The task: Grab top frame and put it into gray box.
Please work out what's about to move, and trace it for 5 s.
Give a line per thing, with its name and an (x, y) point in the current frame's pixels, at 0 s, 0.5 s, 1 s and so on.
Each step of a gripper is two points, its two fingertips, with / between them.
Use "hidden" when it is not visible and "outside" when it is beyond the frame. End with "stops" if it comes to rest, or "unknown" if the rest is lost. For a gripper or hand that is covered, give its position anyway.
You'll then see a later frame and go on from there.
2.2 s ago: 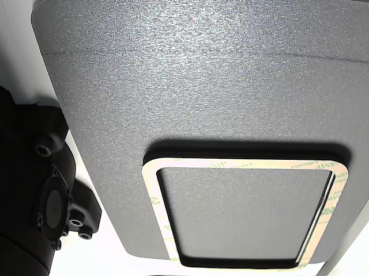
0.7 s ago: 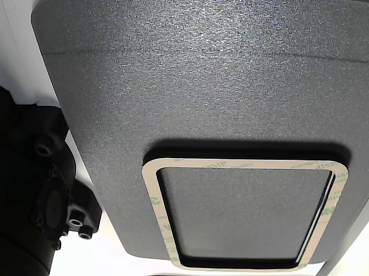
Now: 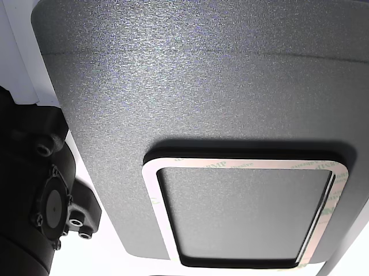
rectangular frame with adhesive backing: (244, 216) (244, 216) (244, 216) (244, 216) (244, 216) (244, 216) (244, 216) (244, 216) (244, 216) (244, 216) (244, 235)
black robot gripper: outside outside outside outside outside (304, 207)/(357, 217) (310, 206)/(356, 213) (316, 206)/(356, 210) (322, 205)/(355, 206) (321, 200)/(345, 201) (323, 227)/(341, 228)

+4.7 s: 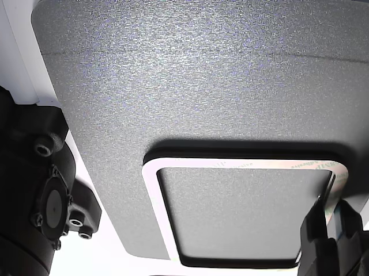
rectangular frame with adhesive backing: (244, 216) (244, 247) hidden hidden hidden hidden hidden hidden hidden hidden hidden
black robot gripper: (320, 198)/(341, 199) (325, 246)/(342, 247) outside outside outside outside outside outside outside outside outside

